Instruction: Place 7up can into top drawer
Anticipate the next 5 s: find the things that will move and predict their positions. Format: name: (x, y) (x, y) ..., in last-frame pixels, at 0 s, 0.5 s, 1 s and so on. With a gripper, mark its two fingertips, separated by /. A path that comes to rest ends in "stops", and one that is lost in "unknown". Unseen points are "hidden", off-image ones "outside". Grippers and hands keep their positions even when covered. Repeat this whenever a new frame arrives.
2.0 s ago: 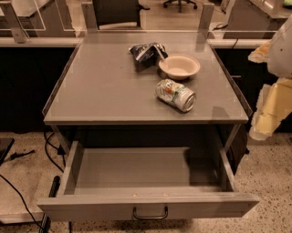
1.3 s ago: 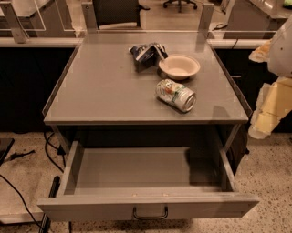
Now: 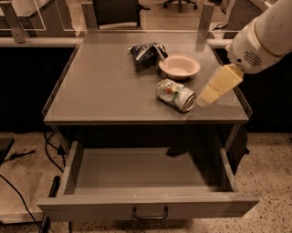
robot gripper: (201, 104)/(227, 48) (189, 105)/(220, 55) (188, 108)/(219, 59) (182, 111)/(213, 67) (176, 109)/(207, 71) (171, 107)/(201, 75) (167, 107)/(196, 77) (162, 110)/(191, 80) (156, 112)/(185, 83) (158, 111)/(183, 85) (159, 111)/(181, 87)

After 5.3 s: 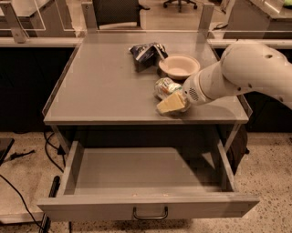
7up can: (173, 95) (173, 94) (174, 93) (176, 90) (181, 88) (179, 88) (182, 91) (196, 96) (208, 115) (204, 124) (197, 140)
robot gripper: (159, 111)/(179, 89) (161, 109)/(178, 90) (163, 107)/(179, 89) (167, 104)/(183, 85) (174, 102)/(189, 81) (173, 104)/(188, 81) (177, 108)/(191, 81) (194, 116)/(202, 84) (210, 137)/(210, 100) (207, 145)/(206, 109) (200, 160)/(197, 125)

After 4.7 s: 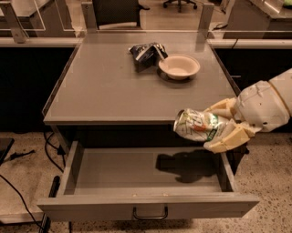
7up can: (203, 127) (194, 145) (186, 160) (182, 164) (176, 166) (173, 166) (169, 167) (165, 167) (162, 168) (159, 169) (159, 169)
robot gripper: (206, 147)/(204, 112) (198, 165)/(194, 130) (191, 179)/(185, 146) (186, 182)/(181, 150) (179, 183)/(175, 153) (175, 182)/(172, 154) (171, 182)/(170, 155) (167, 182)/(167, 155) (164, 183)/(164, 156) (161, 184)/(162, 157) (161, 184)/(162, 157)

